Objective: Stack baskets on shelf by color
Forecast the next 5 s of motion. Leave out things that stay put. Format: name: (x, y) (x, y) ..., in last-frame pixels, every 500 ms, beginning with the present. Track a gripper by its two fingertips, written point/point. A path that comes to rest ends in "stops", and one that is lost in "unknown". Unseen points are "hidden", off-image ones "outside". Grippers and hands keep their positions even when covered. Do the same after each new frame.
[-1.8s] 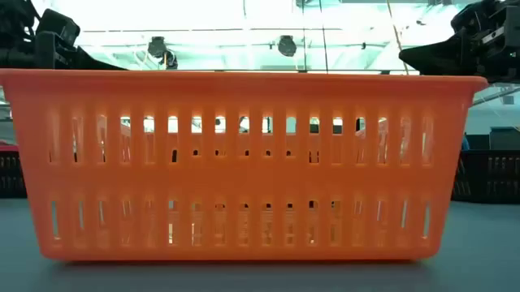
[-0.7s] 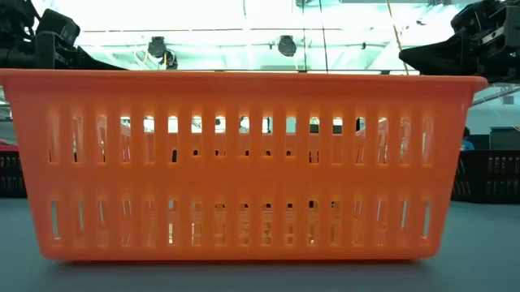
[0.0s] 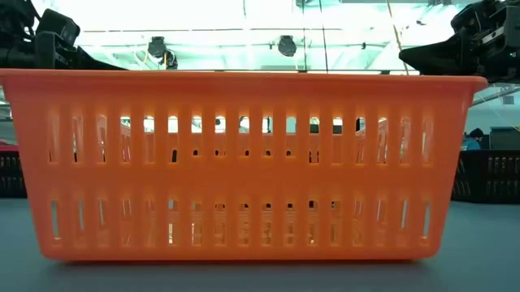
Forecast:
robot's right gripper: (400, 64)/(399, 65) (400, 64)/(399, 65) (400, 64)/(399, 65) (401, 44)/(400, 45) (384, 83)/(383, 85) (358, 87)/(353, 89) (401, 123)/(394, 120) (436, 150)/(423, 145) (434, 163)/(424, 159) (428, 160)/(427, 160) (371, 68)/(371, 68)

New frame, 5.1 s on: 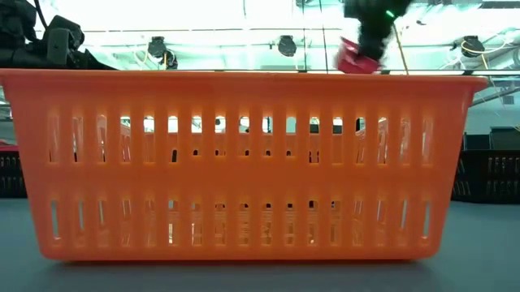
small pink basket: (357, 59) (305, 130) hidden hidden hidden hidden hidden hidden hidden hidden hidden
small black basket: (486, 176) (486, 176) (486, 176) (486, 176) (486, 176) (486, 175) (486, 174) (485, 175) (485, 176) (485, 177) (416, 134)
robot's left gripper: (137, 80)/(137, 79) (137, 81)/(137, 80) (137, 82)/(137, 81) (137, 82)/(137, 81) (138, 70)/(137, 69) (135, 51)/(135, 49) (135, 50)/(135, 49) (138, 64)/(138, 63) (139, 69)/(139, 68) stops
robot's right gripper: (346, 53)/(346, 53) (298, 116)/(298, 116) (308, 143)/(308, 143) (308, 145)/(308, 142) (318, 80)/(320, 80) (397, 119)/(401, 121) (416, 160)/(423, 165) (416, 152)/(421, 159) (389, 133)/(394, 142) (406, 161)/(410, 168) (437, 151)/(437, 151)

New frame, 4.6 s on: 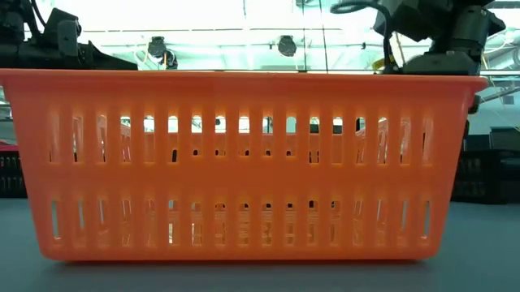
small black basket: (485, 177) (399, 123) (312, 70) (273, 71) (265, 108) (258, 138) (258, 141) hidden hidden hidden hidden
robot's left gripper: (139, 69)/(139, 67) (139, 69)/(139, 67) (139, 63)/(138, 62) (139, 63)/(138, 62) (139, 62)/(139, 61) (141, 67)/(141, 67) (141, 72)/(141, 71) (141, 74)/(141, 73) (141, 74)/(141, 73) (141, 64)/(141, 64) (139, 49)/(139, 48)
robot's right gripper: (419, 166)/(422, 171) (423, 126)/(423, 126) (301, 13)/(301, 13) (246, 102)/(246, 102) (246, 123)/(246, 123) (249, 136)/(249, 136) (250, 137)/(250, 137) (249, 145)/(251, 144) (260, 103)/(262, 104) (338, 79)/(334, 86) (451, 17)/(444, 41)

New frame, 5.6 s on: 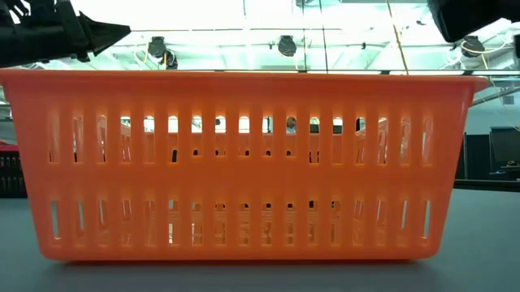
small orange basket: hidden hidden (515, 154) (431, 99) (287, 61) (207, 100) (195, 132) (197, 140) hidden hidden hidden
robot's left gripper: (132, 29)/(132, 28) (128, 22)/(128, 21) (130, 26)/(130, 25) (134, 36)/(135, 35) (135, 37)/(135, 36) (137, 43)/(137, 42) (137, 45)/(137, 44) (137, 45)/(138, 44) (138, 46)/(138, 45) (138, 49)/(139, 48) (142, 54)/(142, 53)
robot's right gripper: outside outside outside (433, 80)/(433, 80) (251, 37)/(251, 37) (196, 95)/(196, 95) (193, 121)/(193, 121) (199, 132)/(199, 132) (195, 133)/(201, 131) (208, 106)/(212, 105) (240, 128)/(242, 124)

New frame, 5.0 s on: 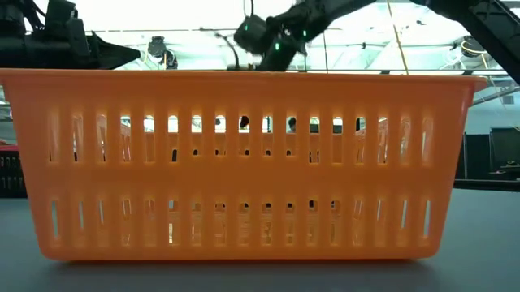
small pink basket: hidden hidden hidden hidden hidden hidden hidden hidden hidden (256, 140) (262, 64)
robot's left gripper: (142, 54)/(142, 53) (142, 55)/(142, 54) (142, 55)/(142, 54) (142, 54)/(142, 53) (145, 47)/(145, 46) (173, 68)/(174, 68) (208, 60)/(209, 60) (228, 71)/(229, 71) (229, 69)/(229, 69) (223, 82)/(224, 82) (215, 90)/(216, 91)
robot's right gripper: (240, 128)/(242, 124) (232, 140)/(234, 136) (234, 134)/(235, 130) (268, 87)/(269, 88) (303, 86)/(301, 88) (313, 124)/(302, 114) (327, 124)/(318, 114) (335, 129)/(323, 118) (315, 160)/(302, 151) (303, 179)/(297, 174) (280, 79)/(280, 79)

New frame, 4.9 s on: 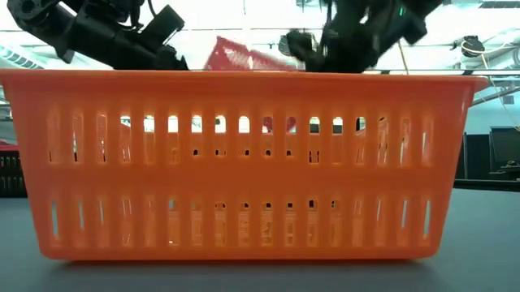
small pink basket: (258, 84) (268, 24) hidden hidden hidden hidden hidden hidden hidden hidden hidden
robot's left gripper: (217, 92)/(218, 92) (216, 74)/(216, 74) (213, 80)/(214, 80) (210, 91)/(210, 91) (208, 95)/(209, 95) (207, 97)/(208, 97) (207, 97)/(208, 98) (204, 103)/(204, 104) (198, 112)/(199, 113) stops
robot's right gripper: (286, 108)/(286, 107) (279, 63)/(279, 63) (309, 115)/(309, 115) (317, 124)/(317, 124) (318, 125)/(319, 125) (316, 123)/(317, 121) (287, 83)/(290, 83) (244, 111)/(247, 112) (246, 136)/(249, 135) (269, 133)/(270, 132) (330, 79)/(316, 82)

